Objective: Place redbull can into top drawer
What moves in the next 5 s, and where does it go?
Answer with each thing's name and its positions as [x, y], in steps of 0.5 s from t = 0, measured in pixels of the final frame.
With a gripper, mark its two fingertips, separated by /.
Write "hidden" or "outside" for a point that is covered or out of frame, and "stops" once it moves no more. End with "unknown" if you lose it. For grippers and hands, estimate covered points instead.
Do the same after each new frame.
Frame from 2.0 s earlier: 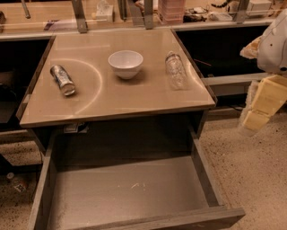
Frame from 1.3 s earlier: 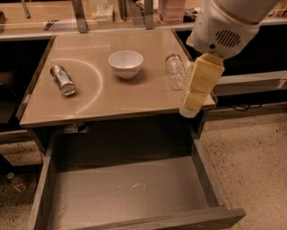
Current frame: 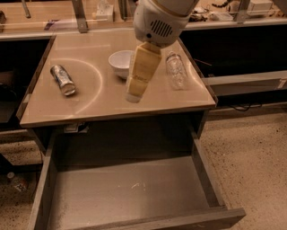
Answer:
robot gripper with yellow fingers: [133, 99]/[141, 34] [102, 83]/[115, 25] [87, 77]/[105, 25] [80, 76]/[103, 31] [73, 72]/[99, 37] [73, 72]/[99, 37] [56, 78]/[81, 45] [40, 85]/[66, 55] [45, 85]/[74, 60] [48, 87]/[80, 66] [51, 89]/[86, 71]

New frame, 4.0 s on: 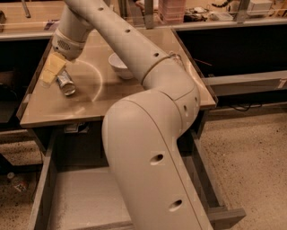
silver and blue Red Bull can: [63, 80] [63, 80] [63, 80] [63, 80] [63, 80] [63, 80] [64, 77] [66, 75] [67, 74] [68, 73] [68, 69]
robot gripper with yellow fingers: [45, 85]/[74, 60] [48, 87]/[80, 66] [51, 89]/[86, 71] [50, 85]/[88, 69] [49, 83]/[88, 68] [50, 83]/[87, 69] [54, 84]/[84, 69] [60, 84]/[80, 70] [65, 83]/[78, 71] [65, 81]/[78, 69] [65, 77]/[79, 65]

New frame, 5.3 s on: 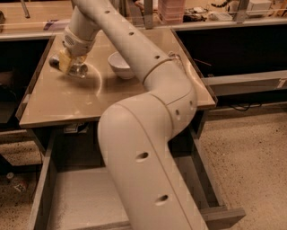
silver and blue Red Bull can: [69, 66] [69, 66] [70, 65] [71, 66] [73, 68] [81, 103] [84, 115] [94, 140] [109, 168] [113, 170] [117, 172]
robot gripper with yellow fingers: [65, 74]/[80, 62] [66, 74]/[81, 62] [66, 74]/[83, 62] [67, 76]/[85, 62] [67, 79]/[89, 64] [72, 113]/[98, 100] [74, 125]/[101, 113] [83, 148]/[110, 140] [99, 176]/[122, 170] [103, 177]/[126, 172] [107, 178]/[129, 174]

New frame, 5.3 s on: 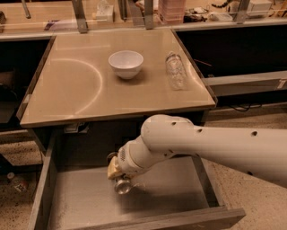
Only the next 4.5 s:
silver and blue Red Bull can: [119, 173] [123, 179] [123, 181] [122, 182] [119, 185] [124, 184] [122, 184] [121, 185] [115, 186] [120, 186]
robot gripper with yellow fingers: [110, 179]/[132, 175] [114, 184]/[135, 182] [114, 185]/[136, 185] [111, 184]/[138, 186] [105, 182]/[140, 186] [97, 176]/[147, 186] [93, 170]/[150, 184] [92, 160]/[154, 175] [98, 140]/[173, 157] [131, 110]/[211, 135]

